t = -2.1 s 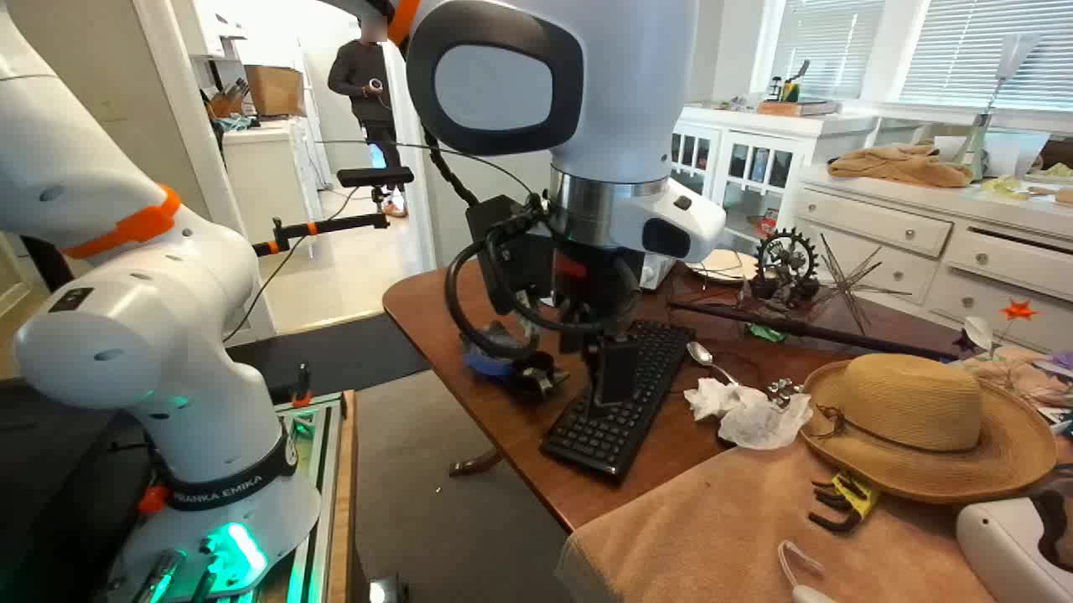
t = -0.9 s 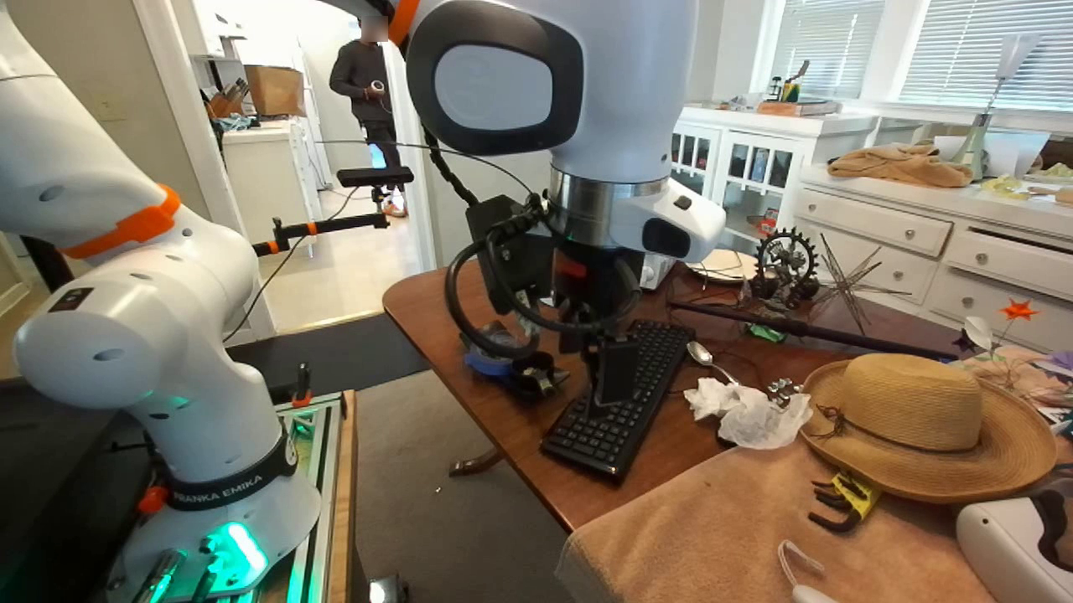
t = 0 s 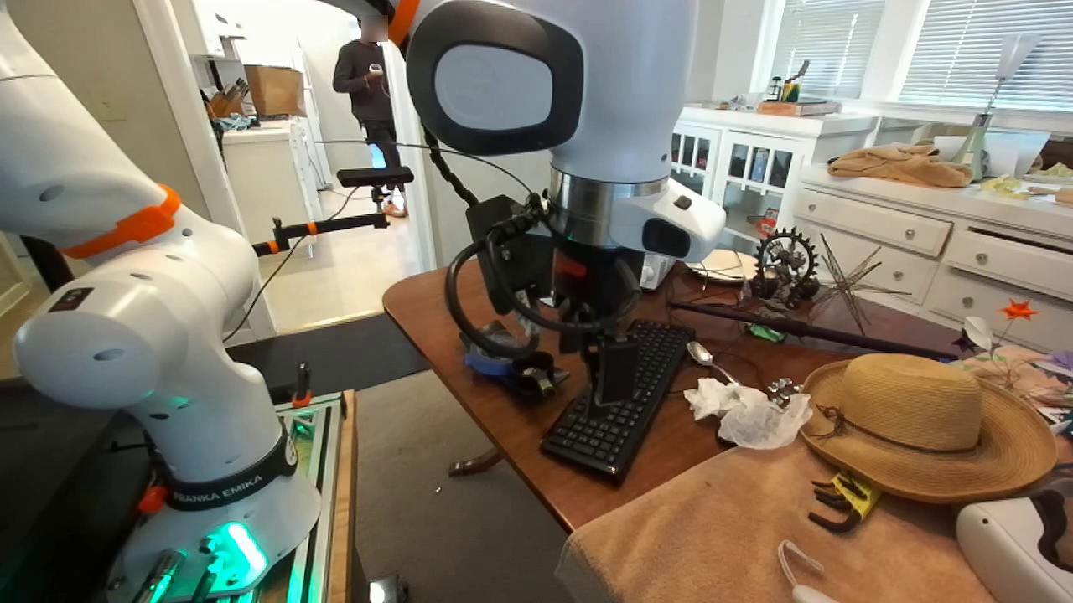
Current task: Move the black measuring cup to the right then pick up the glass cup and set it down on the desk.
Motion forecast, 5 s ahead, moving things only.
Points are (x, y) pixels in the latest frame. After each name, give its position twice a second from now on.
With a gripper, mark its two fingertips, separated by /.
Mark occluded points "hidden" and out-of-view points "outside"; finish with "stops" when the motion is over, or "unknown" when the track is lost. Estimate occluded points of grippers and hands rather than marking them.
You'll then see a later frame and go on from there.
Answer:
gripper: (597, 415)/(569, 356) (613, 384)/(577, 333) (605, 338)/(565, 294) (573, 372)/(539, 322) (570, 393)/(538, 340) (561, 401)/(532, 351) (568, 405)/(539, 359) (574, 407)/(544, 363) (566, 405)/(537, 363) (549, 396)/(535, 372) (547, 395)/(535, 373)

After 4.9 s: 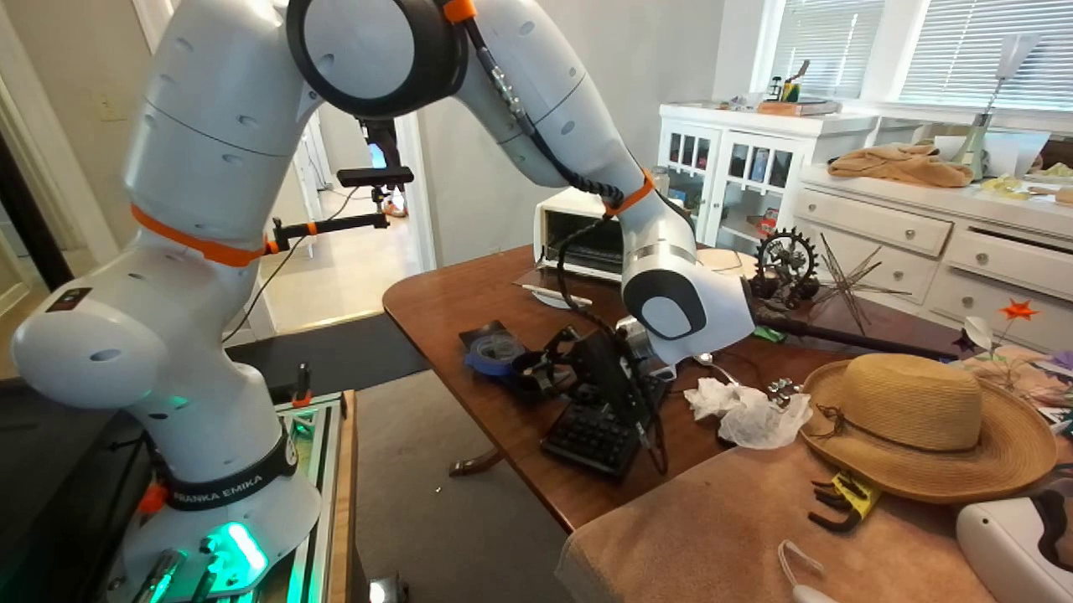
gripper: (548, 396)/(535, 372) (542, 385)/(541, 383) (547, 392)/(538, 374) (550, 398)/(532, 362) (532, 391)/(521, 368) (521, 380)/(520, 376) (531, 396)/(521, 365) (526, 396)/(516, 368) (519, 394)/(508, 363) (508, 382)/(504, 370) (506, 377)/(505, 374)

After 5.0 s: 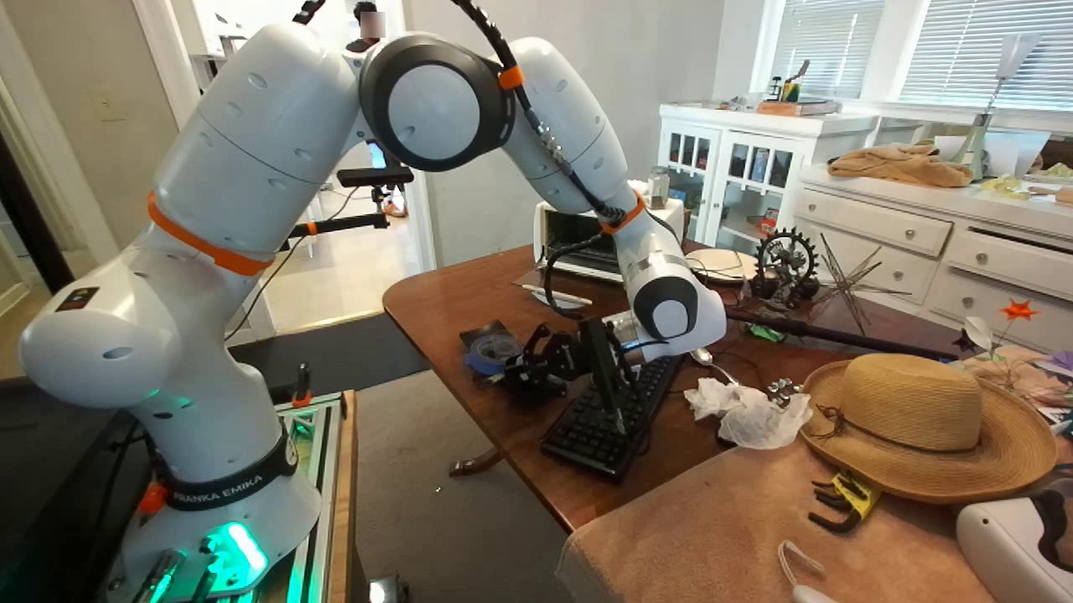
gripper: (506, 377)/(505, 374) (513, 387)/(507, 369) (536, 397)/(522, 363) (542, 378)/(530, 356) (544, 383)/(531, 362) (537, 381)/(529, 368) (535, 378)/(529, 369) (538, 383)/(526, 365) (532, 383)/(526, 373) (528, 381)/(528, 380) (526, 376)/(525, 375)

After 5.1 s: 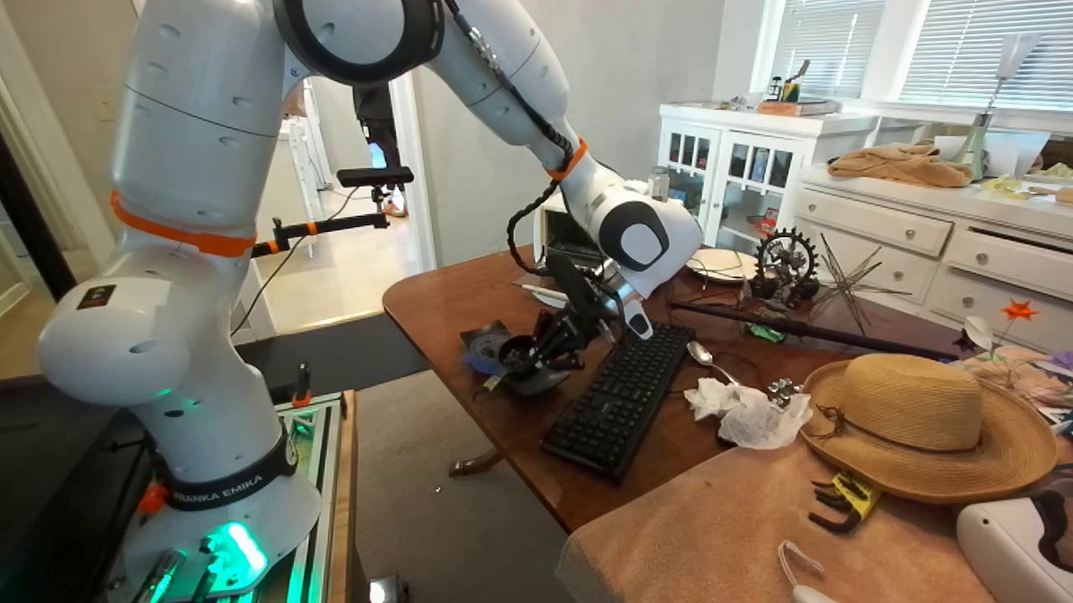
black measuring cup: (518, 358) (531, 360) (560, 380) (573, 384) (565, 402) (620, 449) (652, 459) (659, 451) (663, 429) (661, 412) (658, 415)
gripper: (526, 375)/(525, 374) (537, 376)/(536, 375) (565, 406)/(565, 405) (572, 412)/(572, 411) (563, 429)/(563, 427) (612, 471)/(613, 469) (650, 474)/(651, 473) (652, 474)/(653, 472) (667, 446)/(667, 445) (656, 426)/(656, 425) (658, 431)/(658, 430)

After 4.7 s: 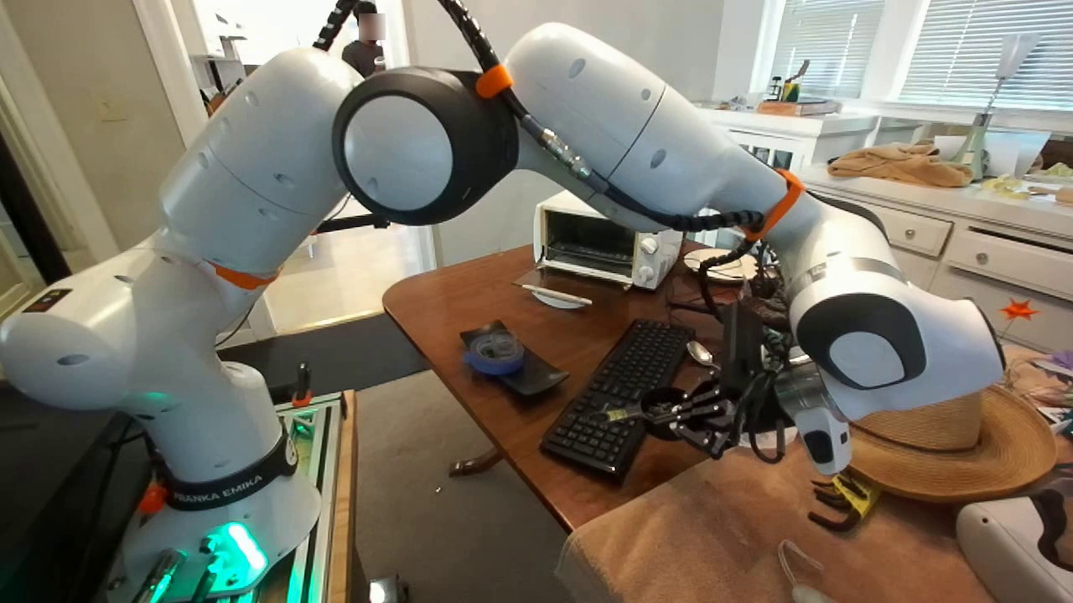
black measuring cup: (659, 412) (658, 418) (649, 427) (650, 436) (654, 442) (656, 444) (657, 444) stops
gripper: (657, 431)/(657, 429) (657, 436)/(657, 434) (644, 448)/(644, 446) (644, 455)/(644, 454) (650, 462)/(650, 461) (652, 463)/(652, 462) (653, 463)/(654, 461) (652, 474)/(660, 445) (655, 457)/(653, 411) (635, 402)/(615, 366) (633, 396)/(611, 361)

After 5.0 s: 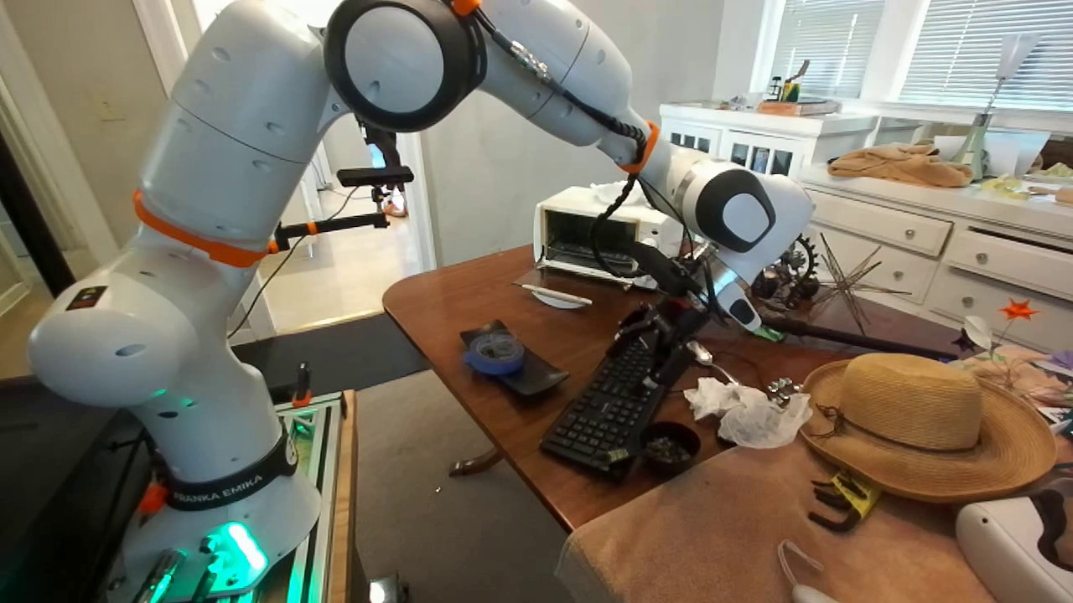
gripper: (633, 396)/(611, 361) (613, 352)/(584, 327) (596, 348)/(560, 327) (602, 334)/(561, 320) (579, 329)/(542, 315) (495, 327)/(470, 313) (502, 334)/(477, 323) (529, 322)/(498, 313) (523, 341)/(489, 327) (511, 355)/(483, 342) (506, 353)/(486, 344)

